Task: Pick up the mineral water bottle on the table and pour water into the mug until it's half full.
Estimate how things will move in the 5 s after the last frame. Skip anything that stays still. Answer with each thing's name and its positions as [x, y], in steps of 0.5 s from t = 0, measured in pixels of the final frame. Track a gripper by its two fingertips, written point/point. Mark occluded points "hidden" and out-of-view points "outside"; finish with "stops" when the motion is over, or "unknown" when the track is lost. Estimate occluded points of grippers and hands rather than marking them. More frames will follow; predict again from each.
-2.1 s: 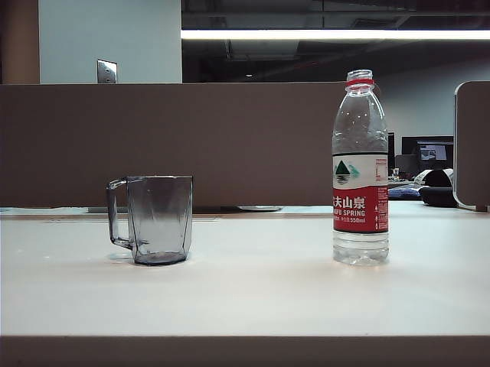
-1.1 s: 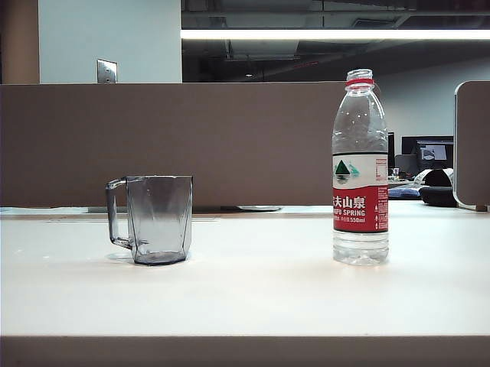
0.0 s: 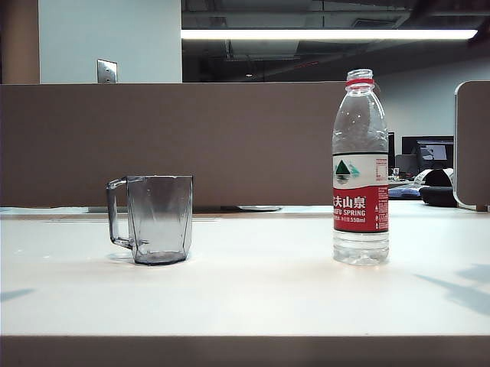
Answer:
clear water bottle with red label: [361, 170] [361, 170] [361, 170] [360, 170] [358, 171] [357, 171] [359, 170] [361, 166] [357, 112] [331, 67] [303, 65]
robot's right gripper: [415, 27]/[467, 48] [395, 162]/[445, 176] [363, 197]/[408, 205] [342, 202]/[384, 207] [332, 210]/[373, 214] [333, 210]/[375, 214] [341, 210]/[367, 213] [341, 202]/[368, 208] [350, 144]/[378, 151] [323, 95]/[350, 96] [314, 95]/[337, 87]

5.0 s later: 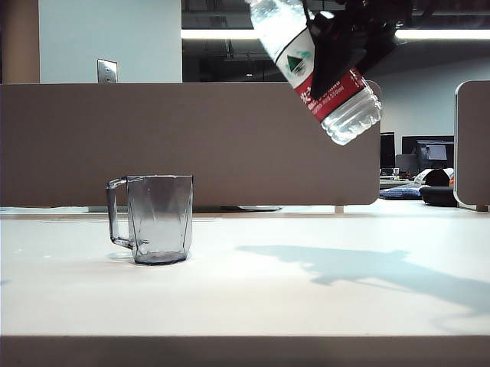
clear water bottle with red label: [305, 63] [287, 101] [283, 134] [272, 139] [268, 150] [273, 148] [277, 145] [281, 143] [284, 142] [283, 137] [283, 137]
robot's right gripper: [314, 94]/[337, 87] [305, 134]/[320, 116] [313, 163]/[323, 140] [301, 159]/[307, 133] [305, 172]/[306, 144] [311, 166]/[309, 137] [313, 160]/[309, 131] [318, 158]/[315, 129] [320, 158]/[317, 128] [318, 152]/[316, 123] [318, 151]/[315, 122]

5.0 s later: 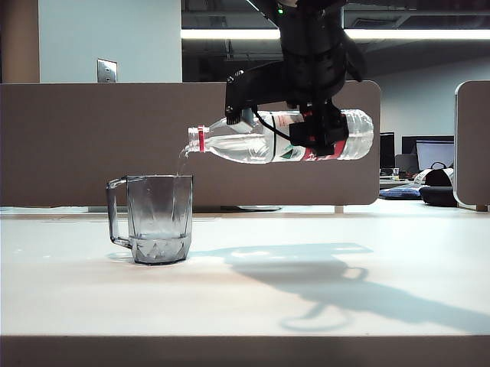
clear water bottle with red label: [283, 137] [282, 135] [273, 131] [252, 119] [283, 107] [313, 112] [341, 154] [342, 170] stops
robot's right gripper: [318, 152]/[315, 122] [318, 150]/[315, 121] [311, 153]/[312, 123] [263, 152]/[286, 133] [275, 141]/[303, 140] [300, 142]/[326, 143] [321, 191]/[355, 193] [318, 204]/[365, 206] [311, 216]/[368, 217] [322, 201]/[381, 201] [359, 125]/[425, 130]

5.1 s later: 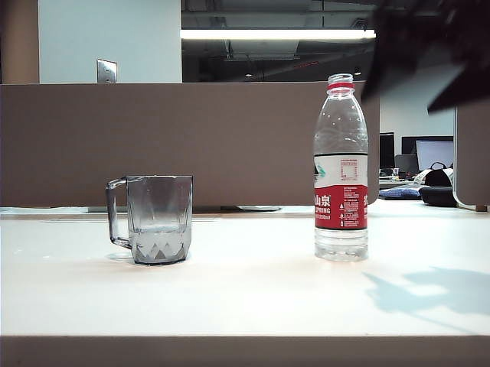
robot's left gripper: outside outside [39, 29]/[39, 29] [14, 67]/[14, 67] outside outside outside outside outside outside outside
robot's right gripper: [364, 94]/[430, 105] outside outside outside outside outside outside stops

